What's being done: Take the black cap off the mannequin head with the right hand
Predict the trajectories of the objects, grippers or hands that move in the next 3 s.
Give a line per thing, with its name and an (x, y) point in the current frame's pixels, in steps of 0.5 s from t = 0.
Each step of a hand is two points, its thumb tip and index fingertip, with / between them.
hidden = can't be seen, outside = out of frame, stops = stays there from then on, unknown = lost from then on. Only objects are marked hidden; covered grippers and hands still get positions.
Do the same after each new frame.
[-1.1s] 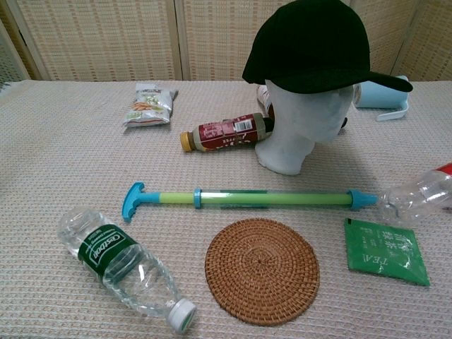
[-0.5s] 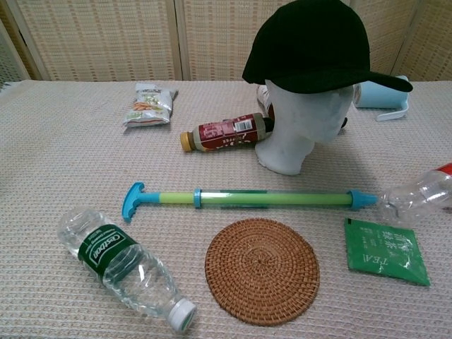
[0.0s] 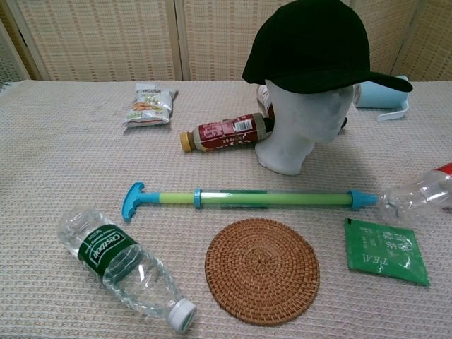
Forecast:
black baseball cap: (320, 49) (320, 49) (320, 44) (338, 23) (388, 10) (419, 58) (419, 107)
right robot hand: outside (380, 105)/(371, 45) (371, 94)/(379, 60) (385, 45)/(400, 27) outside outside (451, 109)/(421, 58)

